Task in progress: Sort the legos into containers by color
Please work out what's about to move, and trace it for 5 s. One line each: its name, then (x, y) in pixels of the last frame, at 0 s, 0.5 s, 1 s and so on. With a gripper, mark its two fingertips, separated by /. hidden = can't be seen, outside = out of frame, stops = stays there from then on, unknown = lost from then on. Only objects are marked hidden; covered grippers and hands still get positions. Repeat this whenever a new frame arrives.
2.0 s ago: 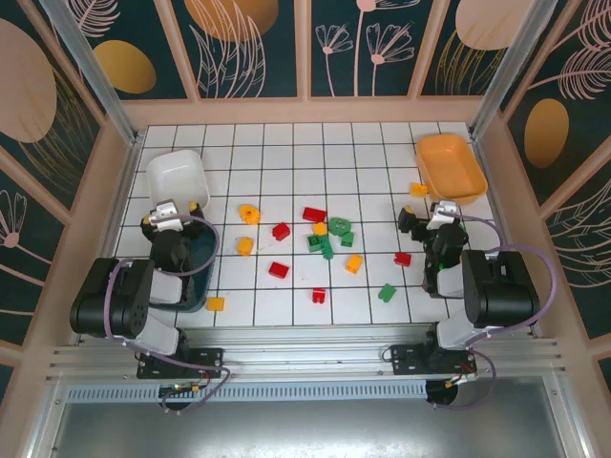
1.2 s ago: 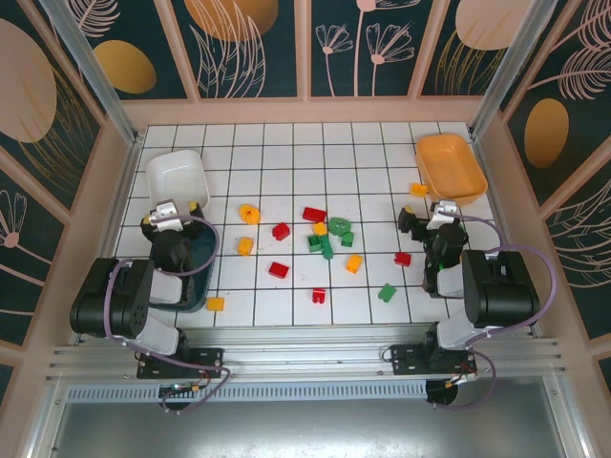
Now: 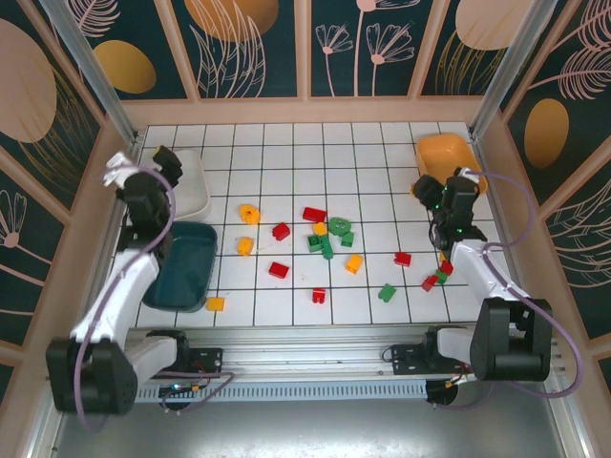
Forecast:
white plastic bin: (179, 184) (179, 186) (181, 183) (230, 161) (263, 162) (282, 162) stops
orange plastic bin: (451, 169) (451, 169) (451, 169) (449, 170) (448, 171) (448, 172) (456, 173) (457, 157) (408, 156) (359, 156) (356, 157)
dark teal plastic bin: (180, 266) (180, 266) (180, 266) (180, 266) (180, 266) (180, 266) (180, 266) (180, 266) (179, 267) (177, 267) (196, 204)
robot's left gripper: (132, 174)/(158, 151) (186, 170)/(209, 159) (206, 169)/(208, 168) (263, 146)/(265, 146) (292, 147)/(293, 146) (298, 154)/(313, 145) (248, 150)/(273, 144) (206, 237)/(228, 232) (204, 261)/(214, 258) (200, 246)/(202, 245) (217, 179)/(219, 179)
robot's right gripper: (426, 180)/(444, 192) (409, 188)/(429, 200) (410, 191)/(429, 203) (423, 143)/(445, 151) (419, 166)/(439, 169) (420, 168)/(430, 170) (431, 166)/(432, 166) (429, 150)/(430, 150) (353, 122)/(355, 122) (332, 151)/(334, 151) (321, 153)/(335, 154)

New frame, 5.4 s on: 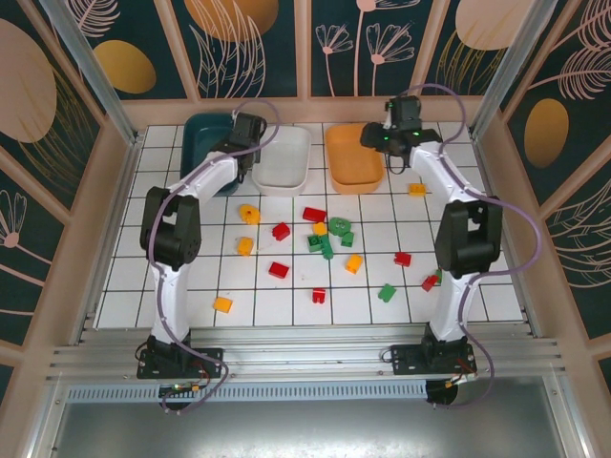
orange plastic bin: (354, 158) (354, 158) (350, 158) (343, 162) stops
dark teal plastic bin: (211, 154) (229, 160) stops
robot's left gripper: (237, 146)/(239, 146) (255, 152)/(257, 152) (251, 150)/(271, 149) (219, 157)/(245, 146) (216, 184)/(240, 171) (205, 187)/(230, 172) (202, 239)/(219, 222) (209, 249)/(225, 232) (206, 247)/(224, 229) (211, 248)/(228, 229) (230, 237)/(243, 223)
robot's right gripper: (366, 138)/(382, 142) (370, 162)/(385, 166) (374, 166)/(378, 167) (366, 174)/(368, 175) (362, 174)/(365, 175) (365, 164)/(381, 167) (356, 224)/(375, 226) (346, 254)/(367, 259) (352, 258)/(362, 261) (351, 170)/(360, 172) (332, 155)/(346, 156)

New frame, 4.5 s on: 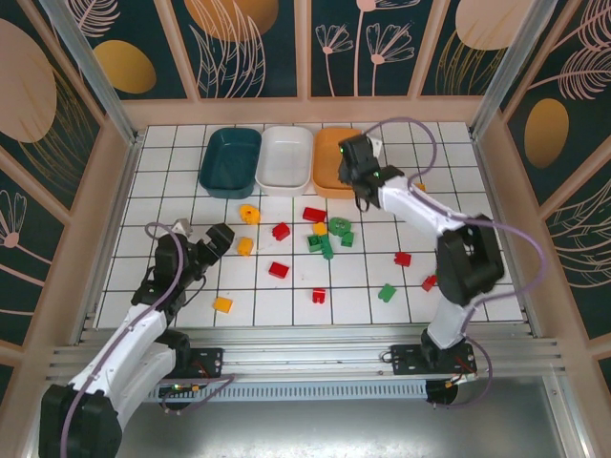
small green lego brick: (347, 239) (347, 239) hidden hidden hidden hidden (282, 150) hidden (283, 180) stops
robot's left gripper: (211, 248)/(229, 229) (230, 237)/(243, 223) (234, 234)/(247, 221) (253, 241)/(267, 228) (250, 238)/(263, 226) (227, 231)/(247, 215) (216, 244)/(236, 226) (219, 248)/(240, 231) (221, 247)/(242, 230) (200, 231)/(223, 213) (198, 234)/(221, 216)
robot's right gripper: (350, 168)/(360, 171) (332, 154)/(346, 156) (334, 176)/(354, 177) (338, 237)/(360, 238) (345, 237)/(353, 237) (323, 199)/(332, 199) (280, 163)/(288, 162) (276, 160)/(291, 159) (289, 178)/(305, 175) (270, 266)/(286, 250) (272, 274)/(282, 262)

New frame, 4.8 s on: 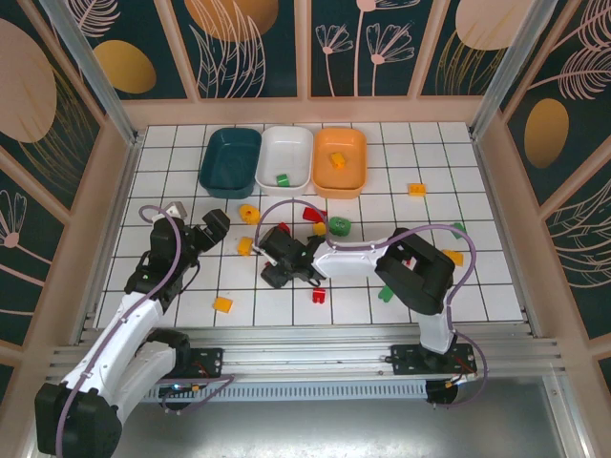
robot's left gripper: (199, 233)/(222, 215) (198, 234)/(221, 216) (197, 235)/(221, 217) (197, 235)/(221, 218) (198, 236)/(221, 218) (198, 235)/(221, 217) (192, 235)/(215, 215) (195, 235)/(219, 216) (197, 235)/(221, 216) (215, 237)/(235, 220) (227, 217)/(246, 201)
robot's right gripper: (270, 274)/(284, 259) (269, 274)/(282, 259) (258, 270)/(271, 256) (261, 275)/(273, 261) (262, 282)/(275, 266) (265, 279)/(274, 268) (240, 190)/(252, 182) (227, 171)/(240, 163) (227, 172)/(243, 162) (277, 175)/(296, 168) (348, 195)/(367, 197)

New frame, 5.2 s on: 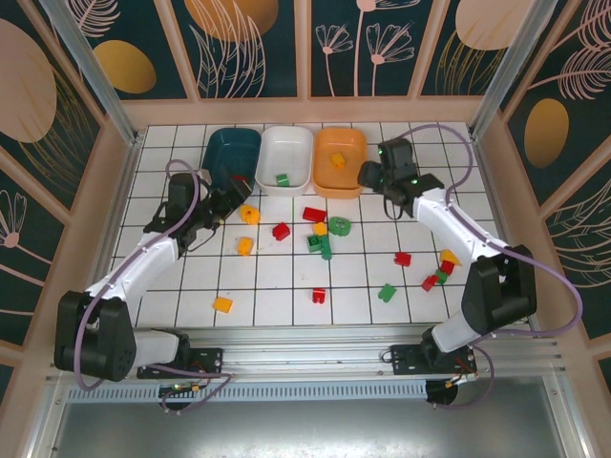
yellow lego brick: hidden (416, 189) hidden (415, 191) hidden (340, 169) (335, 170) (334, 170) (334, 170) (334, 170) hidden
robot's left gripper: (228, 208)/(247, 190) (248, 199)/(264, 182) (252, 206)/(268, 189) (246, 208)/(263, 191) (246, 211)/(266, 195) (246, 222)/(268, 207) (244, 221)/(267, 207) (245, 229)/(267, 216) (243, 229)/(265, 216) (237, 229)/(261, 216) (196, 227)/(219, 205)
robot's right gripper: (367, 174)/(386, 180) (410, 182)/(431, 195) (404, 190)/(429, 200) (410, 184)/(423, 188) (400, 174)/(413, 178) (336, 155)/(355, 157) (337, 174)/(363, 175) (323, 249)/(340, 245) (322, 256)/(337, 252) (328, 252)/(336, 249) (302, 185)/(310, 183)

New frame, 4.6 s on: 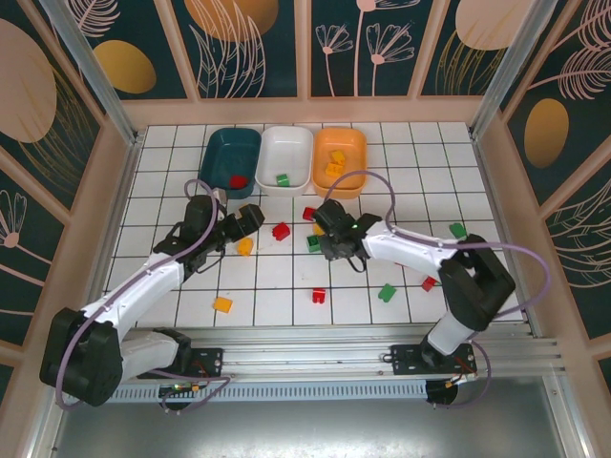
small red lego brick: (281, 231) (281, 231) (281, 231) hidden hidden hidden hidden hidden hidden hidden (235, 171)
robot's left gripper: (234, 227)/(259, 214) (192, 230)/(215, 207) (200, 244)/(222, 222) (238, 242)/(261, 232) (269, 225)/(295, 229) (275, 232)/(295, 237) (273, 235)/(294, 239) (279, 233)/(289, 235) (258, 180)/(267, 179) (229, 161)/(237, 158) (217, 162)/(240, 153)
robot's right gripper: (331, 247)/(339, 244) (293, 176)/(302, 174) (279, 165)/(296, 162) (312, 191)/(331, 188) (351, 217)/(371, 218) (355, 216)/(374, 217) (356, 215)/(376, 216) (360, 215)/(380, 216) (353, 216)/(372, 217) (345, 220)/(365, 221) (330, 214)/(351, 213)

